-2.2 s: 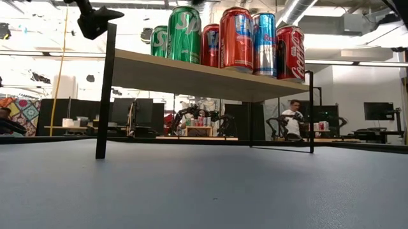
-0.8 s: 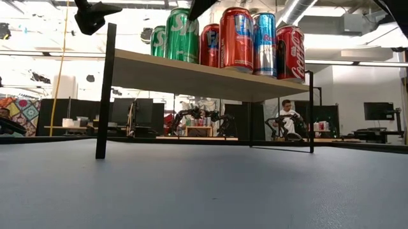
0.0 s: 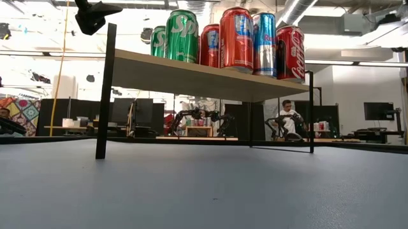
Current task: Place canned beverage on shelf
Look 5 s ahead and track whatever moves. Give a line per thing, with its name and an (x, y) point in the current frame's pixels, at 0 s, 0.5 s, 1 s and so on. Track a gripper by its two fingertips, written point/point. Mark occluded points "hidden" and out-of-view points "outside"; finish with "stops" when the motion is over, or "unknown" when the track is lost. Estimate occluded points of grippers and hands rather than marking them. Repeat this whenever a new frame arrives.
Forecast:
robot's left gripper: (121, 9)/outside (122, 9)/outside (123, 10)/outside (125, 15)/outside (125, 15)/outside (125, 15)/outside (126, 16)/outside (126, 18)/outside (126, 18)/outside (127, 19)/outside (129, 28)/outside

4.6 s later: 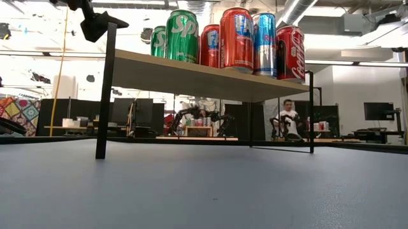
green Sprite can: hidden hidden hidden (362, 51) (303, 42) (244, 32) (197, 25) (196, 26) (195, 28) stops
robot's right gripper: outside outside outside (382, 8)/(351, 25) outside outside outside outside/(194, 8) (197, 3)/(193, 12) (196, 1)/(192, 14) (201, 1)/(196, 16)

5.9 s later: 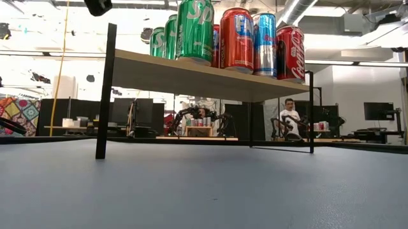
robot's left gripper: outside outside outside (108, 19)/outside (94, 2)/outside (92, 12)/outside (92, 32)/outside (92, 46)/(59, 8) (89, 62)/(55, 28) stops
robot's right gripper: outside outside outside outside outside/(341, 4) (339, 3)/(324, 35) (329, 42)/(314, 64) (326, 47)/(313, 67) stops

